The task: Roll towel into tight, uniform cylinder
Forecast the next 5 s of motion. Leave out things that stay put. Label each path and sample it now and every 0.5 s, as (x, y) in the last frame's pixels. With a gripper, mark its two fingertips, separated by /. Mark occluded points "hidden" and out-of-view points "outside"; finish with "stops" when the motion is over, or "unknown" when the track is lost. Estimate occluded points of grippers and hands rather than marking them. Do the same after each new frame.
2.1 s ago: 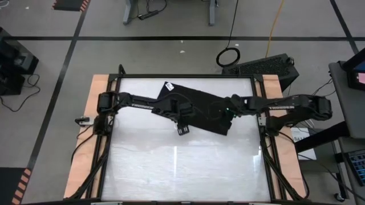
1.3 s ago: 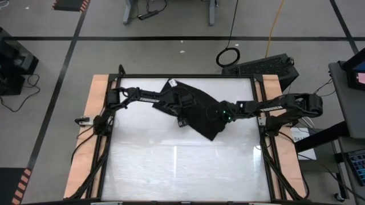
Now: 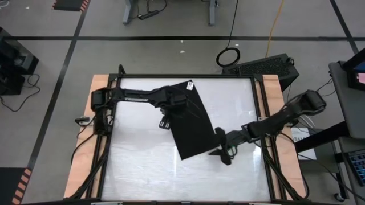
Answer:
black towel with white tag: (188, 119) (188, 119) (188, 120) (188, 124) (189, 126) (190, 126) (190, 126) (191, 128) (195, 133) stops
robot's left gripper: (173, 114)/(171, 120) (191, 140)/(188, 147) (190, 149)/(187, 155) (178, 154)/(176, 161) (176, 163)/(173, 170) (176, 161)/(175, 169) (177, 162)/(176, 167) (177, 165)/(177, 165) (175, 171)/(175, 171) (181, 170)/(180, 175) (184, 170)/(182, 176)
robot's right gripper: (209, 154)/(208, 149) (220, 148)/(218, 143) (217, 148)/(215, 144) (215, 151)/(215, 151) (211, 157)/(211, 157) (210, 156)/(210, 156) (210, 156)/(210, 156) (212, 160)/(212, 160) (217, 165)/(217, 165) stops

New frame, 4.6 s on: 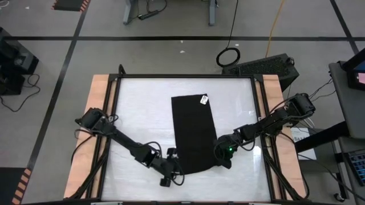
robot's right gripper: (217, 165)/(217, 165) (217, 165)/(217, 165) (217, 165)/(217, 165) (217, 164)/(217, 164) (217, 161)/(217, 161) (216, 160)/(217, 157) (223, 164)/(221, 160) (221, 167)/(218, 161) (219, 167)/(217, 163) (219, 167)/(219, 167) (221, 172)/(220, 169)

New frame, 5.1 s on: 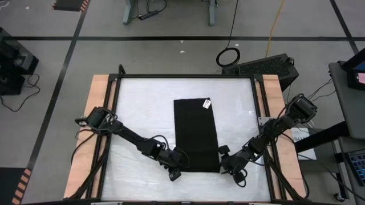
robot's left gripper: (179, 171)/(179, 171) (181, 171)/(181, 171) (182, 171)/(182, 171) (184, 168)/(184, 168) (181, 168)/(181, 168) (181, 168)/(181, 168) (178, 172)/(178, 172) (180, 172)/(181, 174) (180, 175)/(179, 179) stops
robot's right gripper: (222, 173)/(219, 168) (219, 172)/(216, 167) (220, 176)/(217, 169) (220, 176)/(217, 171) (220, 177)/(216, 170) (216, 171)/(215, 167) (219, 177)/(219, 177) stops

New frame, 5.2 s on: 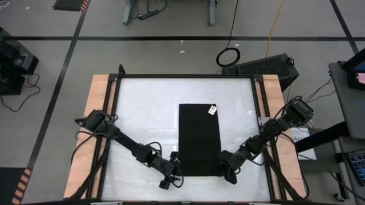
robot's left gripper: (184, 172)/(181, 180) (183, 171)/(182, 174) stops
robot's right gripper: (218, 175)/(218, 175) (218, 175)/(218, 175) (225, 177)/(223, 171) (227, 182)/(223, 175) (222, 182)/(218, 177) (223, 177)/(220, 172) (229, 178)/(226, 172) (226, 180)/(222, 174) (223, 190)/(219, 184) (220, 180)/(218, 174) (222, 177)/(220, 171)

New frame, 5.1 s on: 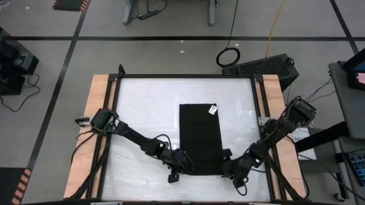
robot's left gripper: (185, 174)/(185, 174) (185, 175)/(185, 175) (182, 180)/(182, 180) (180, 178)/(180, 178) (181, 176)/(181, 176) (180, 174)/(180, 174) (180, 173)/(180, 173) (182, 168)/(182, 168) (183, 165)/(183, 165) (184, 162)/(184, 162) (184, 162)/(184, 162)
robot's right gripper: (222, 176)/(220, 170) (222, 173)/(222, 172) (222, 181)/(222, 181) (219, 173)/(219, 173) (222, 176)/(222, 176) (225, 175)/(225, 174) (225, 183)/(223, 180) (223, 188)/(218, 181) (222, 187)/(217, 181) (220, 185)/(215, 180) (218, 183)/(214, 178)

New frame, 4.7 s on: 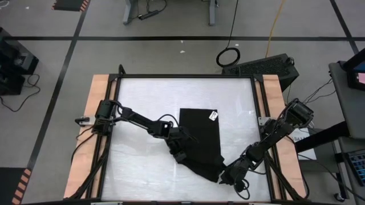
black towel with white tag: (200, 143) (200, 143) (200, 143) (201, 147) (200, 148) (200, 148) (199, 145) (198, 136) (196, 127) (196, 124) (196, 124)
robot's left gripper: (184, 162)/(184, 162) (184, 162)/(184, 162) (179, 167)/(179, 167) (178, 172)/(178, 172) (178, 174)/(178, 174) (179, 174)/(179, 174) (181, 170)/(181, 171) (186, 157)/(186, 157) (181, 152)/(181, 152) stops
robot's right gripper: (219, 183)/(215, 178) (217, 181)/(214, 176) (216, 178)/(216, 178) (220, 182)/(220, 182) (221, 183)/(221, 181) (216, 172)/(217, 169) (214, 152)/(214, 151) (211, 134)/(212, 133) (211, 129)/(211, 128) (217, 134)/(216, 128) (221, 153)/(220, 147)

